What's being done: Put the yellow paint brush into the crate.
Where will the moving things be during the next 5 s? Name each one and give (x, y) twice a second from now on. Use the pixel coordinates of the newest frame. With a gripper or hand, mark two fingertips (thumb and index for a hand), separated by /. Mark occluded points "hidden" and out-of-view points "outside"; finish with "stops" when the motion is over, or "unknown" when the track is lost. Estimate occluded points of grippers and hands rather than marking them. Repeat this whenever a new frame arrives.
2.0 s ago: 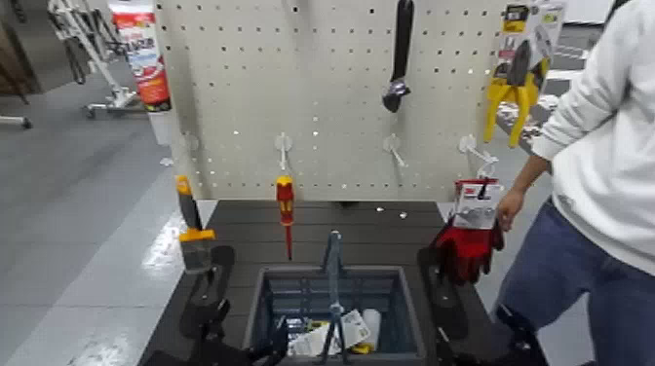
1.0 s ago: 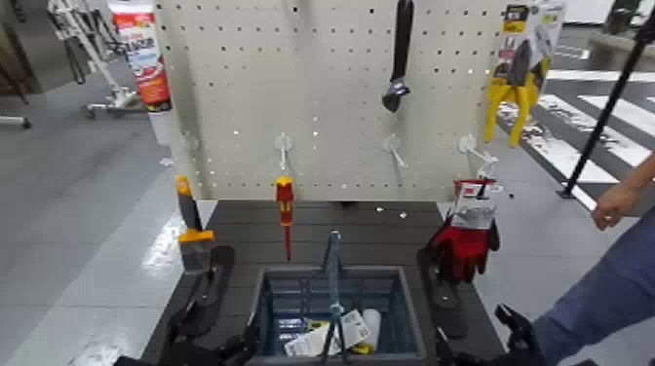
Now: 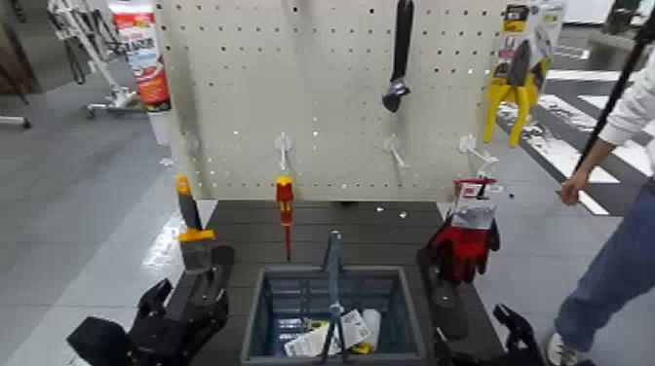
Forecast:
human hand on the left: (575, 201)/(567, 203) outside outside outside outside outside outside outside outside (646, 180)/(635, 190) (638, 191)/(627, 200)
robot's left gripper: (170, 288)/(224, 298) (149, 281)/(203, 289) (142, 265)/(193, 272) (140, 247)/(189, 255) (141, 235)/(187, 244) (150, 222)/(193, 233) (166, 215)/(204, 228) (186, 211)/(216, 224) (209, 215)/(217, 218) (213, 215)/(214, 215) (211, 213)/(212, 213)
robot's right gripper: (439, 338)/(499, 314) (438, 338)/(498, 313) (435, 336)/(494, 311) (431, 335)/(490, 310) (430, 334)/(488, 309) (428, 333)/(486, 308) (425, 332)/(482, 307) stops

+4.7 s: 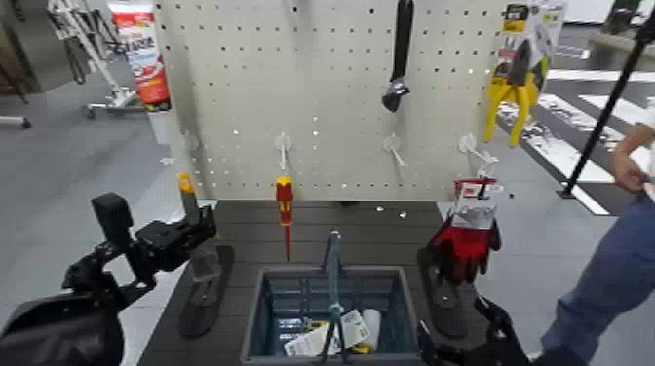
yellow paint brush: (198, 230) (202, 223) (207, 215) (216, 214) (240, 237) (263, 259) (284, 278) (289, 284) (297, 297) (307, 313) (307, 314)
human hand on the left: (646, 180)/(635, 190) (633, 198)/(622, 206) (621, 216)/(610, 222) (608, 231)/(597, 236) (593, 234)/(583, 239) (579, 238)/(570, 243) (566, 240)/(558, 245) stops
robot's left gripper: (212, 215)/(213, 215) (209, 208)/(210, 208) (194, 197)/(195, 197) (248, 195)/(249, 196) (283, 219)/(284, 220) (296, 248)/(297, 248) (304, 262)/(305, 263) (310, 271)/(311, 271) (306, 272)/(317, 280) (291, 270)/(316, 292) (287, 271)/(317, 298)

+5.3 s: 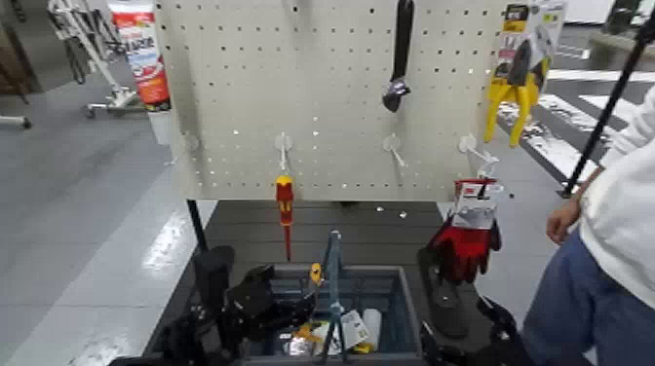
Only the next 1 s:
human hand on the left: (564, 238)/(557, 243) (563, 237)/(557, 242) (548, 236)/(540, 241)
robot's left gripper: (273, 273)/(313, 301) (255, 287)/(308, 308) (213, 312)/(279, 319)
robot's right gripper: (425, 333)/(482, 306) (432, 337)/(488, 309) (442, 339)/(500, 312)

